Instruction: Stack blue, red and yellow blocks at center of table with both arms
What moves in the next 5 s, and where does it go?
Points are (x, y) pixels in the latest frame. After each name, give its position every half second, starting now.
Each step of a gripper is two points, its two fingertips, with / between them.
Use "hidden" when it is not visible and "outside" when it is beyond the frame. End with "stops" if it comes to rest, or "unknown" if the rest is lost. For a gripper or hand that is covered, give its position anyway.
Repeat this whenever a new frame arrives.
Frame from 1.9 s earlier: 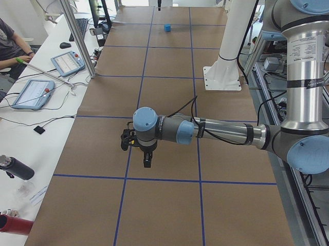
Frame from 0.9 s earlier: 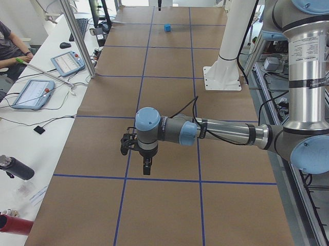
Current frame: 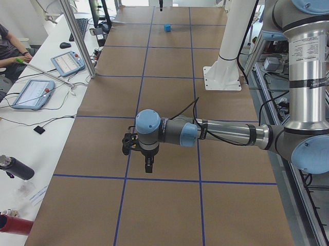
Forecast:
blue block: (168, 28) (168, 28) (168, 28) (168, 28) (168, 28) (168, 28) (167, 28) (166, 28) (164, 29) (161, 41) (158, 58)
robot's left gripper: (150, 170)/(151, 152) (151, 170)/(153, 152) (151, 169)/(153, 152) (151, 169)/(153, 151) (151, 169)/(153, 151) (151, 168)/(153, 150) (151, 167)/(153, 150) (151, 166)/(153, 149) (152, 165)/(154, 148) stops
robot's right gripper: (162, 12)/(161, 8) (165, 19)/(163, 15) (167, 24)/(164, 20) (168, 26)/(165, 22) (169, 27)/(166, 23) (170, 28)/(166, 24) (170, 30)/(167, 26) (171, 30)/(167, 27) (168, 31)/(165, 28) (159, 40)/(158, 37) (159, 61)/(159, 58)

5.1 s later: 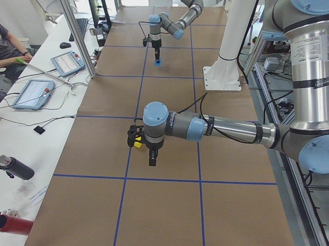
blue block: (158, 62) (157, 68) (157, 72) stops
robot's left gripper: (153, 163)/(155, 146) (153, 163)/(155, 145) (153, 163)/(155, 145) (153, 163)/(155, 145) (153, 163)/(155, 145) (153, 163)/(155, 145) (153, 163)/(155, 146) (153, 163)/(155, 146) (153, 163)/(155, 146) (153, 163)/(155, 145) (153, 151)/(153, 135)
robot's right gripper: (159, 64)/(159, 61) (158, 73)/(159, 70) (158, 75)/(158, 72) (157, 76)/(158, 72) (157, 76)/(158, 73) (157, 77)/(158, 73) (157, 77)/(158, 73) (157, 78)/(157, 74) (157, 78)/(157, 73) (156, 76)/(157, 70) (155, 64)/(156, 58)

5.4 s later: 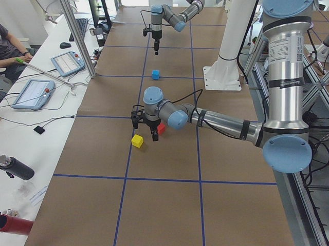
red block: (160, 128) (160, 128) (160, 128) (160, 128) (160, 128) (160, 128) (159, 122) (158, 106) (159, 85) (159, 70) (155, 68)
robot's left gripper: (154, 139)/(152, 125) (159, 128)/(153, 117) (164, 127)/(157, 117) (166, 130)/(159, 120) (165, 131)/(159, 122) (165, 133)/(158, 123) (164, 131)/(159, 125) (162, 114)/(159, 108) (163, 81)/(161, 76) (160, 72)/(160, 67) (156, 72)/(157, 67)
robot's right gripper: (158, 56)/(158, 51) (159, 52)/(160, 47) (159, 52)/(160, 47) (159, 52)/(160, 47) (159, 51)/(160, 46) (159, 51)/(160, 46) (160, 51)/(161, 46) (160, 50)/(161, 45) (161, 42)/(161, 37) (162, 32)/(161, 27) (162, 30)/(162, 26)

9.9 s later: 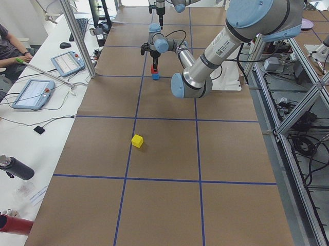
robot's left gripper: (156, 72)/(156, 68) (156, 72)/(156, 67) (156, 73)/(157, 68) (156, 73)/(157, 68) (156, 72)/(157, 68) (156, 72)/(157, 68) (156, 73)/(157, 68) (157, 73)/(157, 68) (156, 73)/(158, 65) (155, 71)/(157, 63) (143, 90)/(149, 81)

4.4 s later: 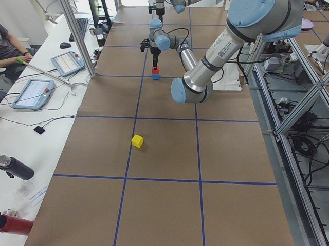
yellow block: (137, 141) (137, 141) (137, 141) (137, 141) (137, 141) (137, 141) (138, 141) (138, 141) (143, 118) (148, 87) (153, 73)
robot's left gripper: (155, 70)/(157, 62) (146, 86)/(151, 77) (127, 116)/(136, 107) (128, 137)/(138, 127) (130, 143)/(137, 131) (132, 144)/(138, 132) (134, 145)/(141, 134) (137, 146)/(141, 139) (137, 126)/(141, 119) (148, 90)/(149, 84) (158, 74)/(159, 69)

